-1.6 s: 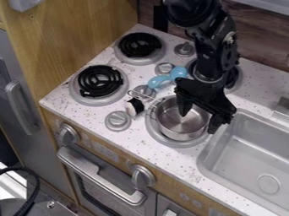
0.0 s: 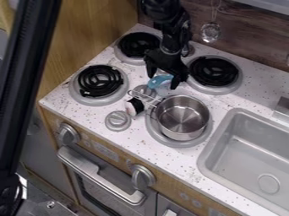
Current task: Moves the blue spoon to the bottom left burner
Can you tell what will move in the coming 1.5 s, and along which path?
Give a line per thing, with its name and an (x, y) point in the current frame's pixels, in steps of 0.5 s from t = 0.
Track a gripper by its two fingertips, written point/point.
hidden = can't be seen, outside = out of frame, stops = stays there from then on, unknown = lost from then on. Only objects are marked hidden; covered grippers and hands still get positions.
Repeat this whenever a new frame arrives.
blue spoon: (168, 77) (160, 78) (151, 80) (118, 76)
black robot gripper: (150, 78)/(173, 89) (147, 79)/(164, 88) (144, 81)/(156, 87) (112, 76)/(124, 82)

